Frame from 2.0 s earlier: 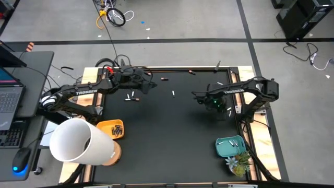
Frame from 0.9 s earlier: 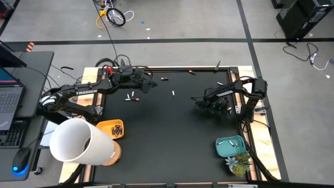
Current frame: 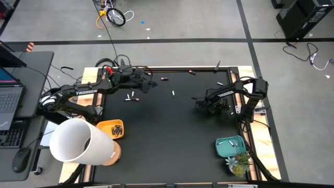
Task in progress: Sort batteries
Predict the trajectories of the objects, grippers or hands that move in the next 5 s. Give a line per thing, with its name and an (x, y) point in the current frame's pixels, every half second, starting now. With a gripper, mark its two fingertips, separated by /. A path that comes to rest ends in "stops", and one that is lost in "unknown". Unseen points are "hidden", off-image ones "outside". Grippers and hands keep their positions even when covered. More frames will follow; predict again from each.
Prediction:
silver battery: (229, 108) hidden hidden (217, 96) hidden hidden hidden hidden (212, 92) hidden hidden
robot's left gripper: (156, 83)/(158, 84) (156, 82)/(158, 83) (156, 82)/(158, 83) (157, 82)/(158, 83) (157, 82)/(158, 83) (157, 82)/(159, 83) (157, 81)/(159, 82) (157, 81)/(159, 82) (157, 80)/(159, 81) (154, 70)/(156, 72) (154, 70)/(157, 71)
robot's right gripper: (228, 109)/(227, 109) (224, 111)/(224, 111) (218, 112)/(218, 112) (209, 98)/(211, 96) (213, 97)/(215, 90) (214, 95)/(215, 92) (215, 94)/(215, 94) (213, 88)/(213, 88) (210, 91)/(210, 91) (226, 117)/(226, 117) (237, 139)/(237, 139)

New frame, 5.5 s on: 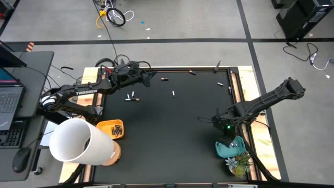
robot's left gripper: (154, 70)/(157, 72) (155, 71)/(157, 73) (155, 71)/(157, 73) (156, 72)/(158, 74) (158, 78)/(159, 80) (159, 82)/(159, 84) (158, 80)/(159, 82) (157, 75)/(159, 77) stops
robot's right gripper: (228, 147)/(228, 147) (229, 152)/(229, 152) (234, 158)/(236, 157) (210, 139)/(212, 139) (192, 110)/(192, 110) (197, 96)/(198, 95) (206, 84)/(208, 82) (214, 82)/(216, 80) (219, 88)/(223, 85) (232, 108)/(233, 103) (230, 116)/(229, 110)

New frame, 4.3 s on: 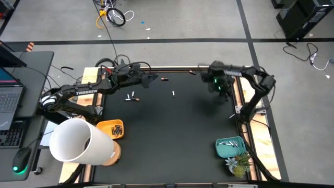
robot's right gripper: (227, 102)/(229, 98) (229, 113)/(228, 108) (234, 119)/(233, 114) (231, 120)/(230, 114) (231, 120)/(230, 115) (232, 121)/(230, 116) (231, 121)/(231, 120) (224, 118)/(224, 116) (217, 114)/(218, 109) (231, 118)/(230, 110) (229, 119)/(229, 112)

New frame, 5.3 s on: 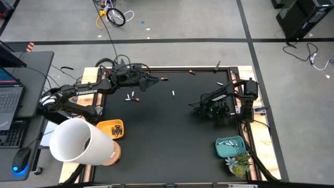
silver battery: (232, 114) (232, 115) (231, 115) (229, 123) (227, 133) (226, 144) (222, 147) stops
robot's left gripper: (159, 78)/(160, 80) (159, 78)/(159, 80) (159, 78)/(159, 80) (159, 78)/(159, 80) (159, 78)/(159, 80) (159, 78)/(159, 80) (159, 80)/(160, 82) (159, 81)/(159, 83) (159, 80)/(160, 82) (158, 77)/(159, 79) (156, 72)/(158, 72)
robot's right gripper: (229, 117)/(229, 113) (229, 117)/(229, 116) (228, 115)/(228, 114) (227, 115)/(227, 115) (223, 132)/(223, 132) (223, 144)/(223, 144) (221, 145)/(221, 144) (222, 149)/(225, 147) (204, 119)/(207, 118) (204, 99)/(207, 98) (208, 91)/(210, 89)

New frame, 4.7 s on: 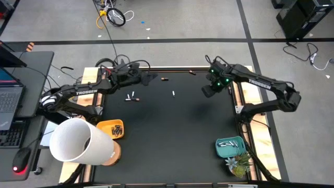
robot's left gripper: (156, 73)/(158, 74) (154, 69)/(156, 69) (155, 69)/(157, 70) (155, 71)/(157, 71) (146, 84)/(150, 84) (135, 92)/(138, 94) (127, 99)/(128, 102) (127, 99)/(128, 103) (130, 103)/(132, 104) (128, 100)/(131, 100) (126, 94)/(131, 93)
robot's right gripper: (206, 95)/(209, 93) (214, 89)/(216, 87) (209, 82)/(211, 79) (205, 77)/(207, 75) (194, 74)/(195, 72) (182, 78)/(183, 76) (180, 86)/(181, 84) (178, 91)/(179, 88) (181, 84)/(182, 82) stops

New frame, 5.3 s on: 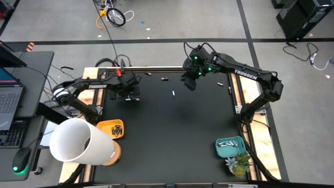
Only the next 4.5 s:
silver battery: (128, 97) hidden hidden hidden hidden (162, 67) (171, 68) (172, 69) (173, 69) (195, 79)
robot's left gripper: (125, 96)/(131, 95) (128, 96)/(129, 96) (128, 93)/(129, 93) (138, 77)/(139, 77) (154, 71)/(155, 71) (162, 65)/(162, 65) (173, 68)/(173, 69) (173, 71)/(173, 71) (172, 70)/(174, 72) (168, 70)/(170, 72)
robot's right gripper: (181, 81)/(182, 78) (181, 81)/(182, 78) (181, 81)/(182, 78) (177, 78)/(178, 75) (169, 84)/(169, 81) (166, 78)/(166, 75) (167, 76)/(167, 73) (168, 75)/(168, 75) (169, 74)/(169, 74) (193, 88)/(193, 88)

